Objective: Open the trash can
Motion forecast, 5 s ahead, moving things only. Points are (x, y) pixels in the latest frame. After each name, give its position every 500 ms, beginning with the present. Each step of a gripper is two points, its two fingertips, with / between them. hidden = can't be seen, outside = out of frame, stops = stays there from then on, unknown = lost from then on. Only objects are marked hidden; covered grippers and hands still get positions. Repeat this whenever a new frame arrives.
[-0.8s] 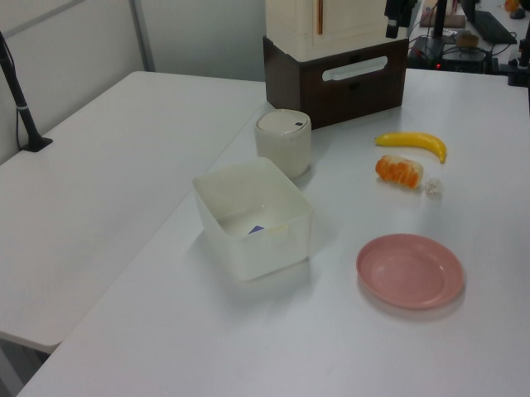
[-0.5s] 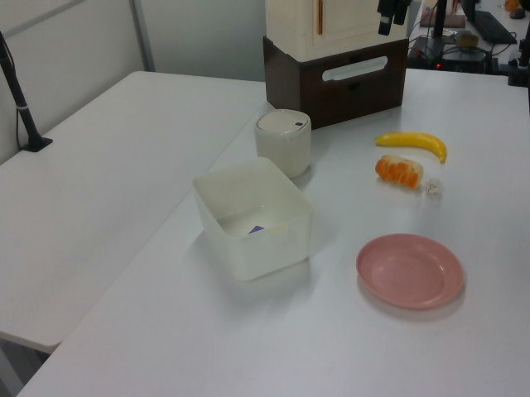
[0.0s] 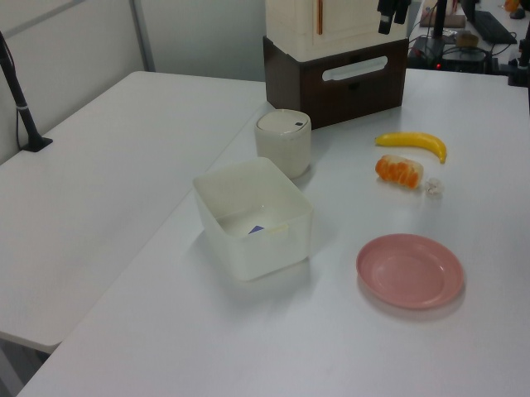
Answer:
gripper: (399, 23)/(383, 33) (399, 23)/(384, 33) (399, 24)/(384, 34) (400, 24)/(384, 34) (401, 24)/(382, 33) (401, 24)/(382, 33) (395, 33)/(384, 37) (379, 46)/(379, 46) (345, 66)/(345, 66) (314, 98)/(314, 98) (302, 112)/(302, 112)

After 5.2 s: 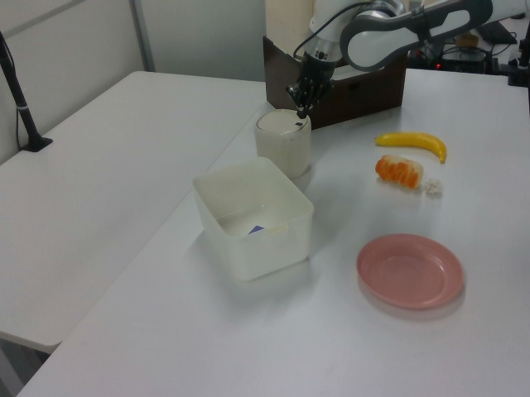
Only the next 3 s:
gripper: (301, 115)/(301, 115) (293, 116)/(293, 116) (294, 120)/(293, 120) (297, 100)/(297, 100) (320, 70)/(320, 71) (360, 56)/(360, 56) (388, 43)/(388, 43)

